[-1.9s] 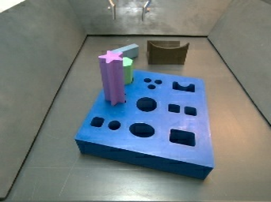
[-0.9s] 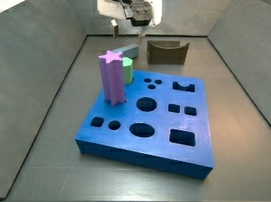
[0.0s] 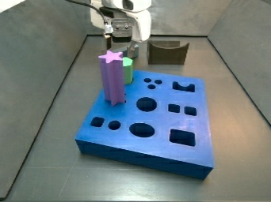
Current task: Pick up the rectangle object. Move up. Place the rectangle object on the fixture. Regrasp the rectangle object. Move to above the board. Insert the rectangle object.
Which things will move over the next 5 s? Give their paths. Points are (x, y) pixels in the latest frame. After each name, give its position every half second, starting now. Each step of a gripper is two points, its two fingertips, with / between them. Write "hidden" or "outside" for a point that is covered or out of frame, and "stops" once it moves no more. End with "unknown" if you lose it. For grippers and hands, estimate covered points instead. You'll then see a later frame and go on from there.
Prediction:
light blue rectangular block: (123, 54) (123, 54) (122, 54) (120, 54) (120, 54) (119, 54) (120, 52) (121, 43) (120, 28) (119, 12) (120, 0)
gripper: (130, 58)/(111, 50) (131, 60)/(112, 53) (129, 61)/(111, 54) (123, 61)/(114, 59) (123, 63)/(114, 60) (122, 62)/(114, 59) (123, 61)/(115, 58) (123, 51)/(114, 48) (124, 40)/(114, 37) (123, 21)/(113, 20) (121, 5)/(111, 4)

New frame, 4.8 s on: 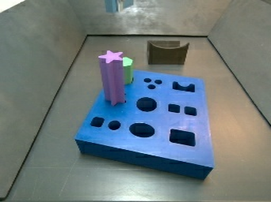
light blue rectangular block: (119, 3) (124, 0) (136, 1) (149, 2) (161, 2) (171, 0) (171, 1) (170, 4) (169, 8) (168, 25) (168, 37)
gripper: (122, 10)/(112, 9) (129, 6)/(117, 5) (143, 7)/(131, 7) (156, 9)/(144, 9) (172, 5)/(158, 7) (180, 5)/(166, 7) (180, 5)/(166, 6) (179, 5)/(166, 6) (179, 8)/(166, 8) (176, 31)/(164, 31) (175, 45)/(164, 45)

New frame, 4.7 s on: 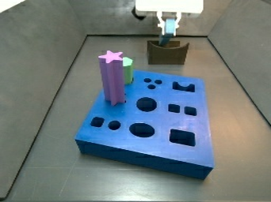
light blue rectangular block: (168, 32) (169, 40) (168, 43) stops
gripper: (175, 39)/(164, 38) (175, 45)/(164, 45) (184, 40)/(159, 39) (188, 21)/(161, 21) (193, 8)/(163, 6) (196, 1)/outside (195, 2)/outside (194, 3)/outside (192, 3)/outside (192, 2)/outside (191, 0)/outside

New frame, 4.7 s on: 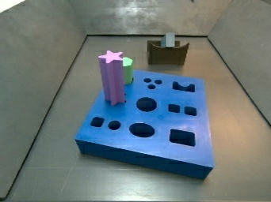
light blue rectangular block: (168, 43) (168, 43) (168, 43) (168, 43) (168, 43) (168, 43) (168, 43) (168, 43) hidden hidden (171, 8)
gripper: (192, 2)/outside outside outside outside outside (186, 2)/outside (181, 24)/(154, 24) (179, 40)/(154, 40) (171, 48)/(160, 48) (174, 34)/(162, 35) (178, 9)/(165, 11)

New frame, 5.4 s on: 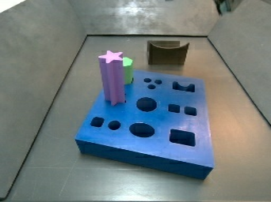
light blue rectangular block: (171, 0) hidden hidden hidden hidden (134, 11) (131, 19) (129, 23) (129, 25) (132, 30) (142, 46)
gripper: outside outside outside outside outside (144, 16)/(123, 15) (142, 22)/(120, 21) (142, 24)/(120, 22) (142, 25)/(120, 23) (145, 34)/(122, 33) (163, 50)/(139, 48)

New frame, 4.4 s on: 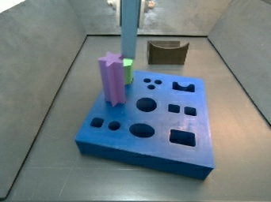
light blue rectangular block: (130, 27) (140, 43) (150, 59) (160, 77) (163, 88) (167, 80) (174, 64) (175, 67) (172, 85) (176, 100) (187, 111)
gripper: (143, 27)/(120, 26) (161, 48)/(138, 47) (162, 63)/(140, 59) (177, 89)/(153, 85) (174, 96)/(152, 90) (177, 91)/(155, 83) (183, 71)/(162, 60) (179, 74)/(163, 61) (170, 97)/(163, 82) (176, 117)/(170, 100) (182, 123)/(177, 106)

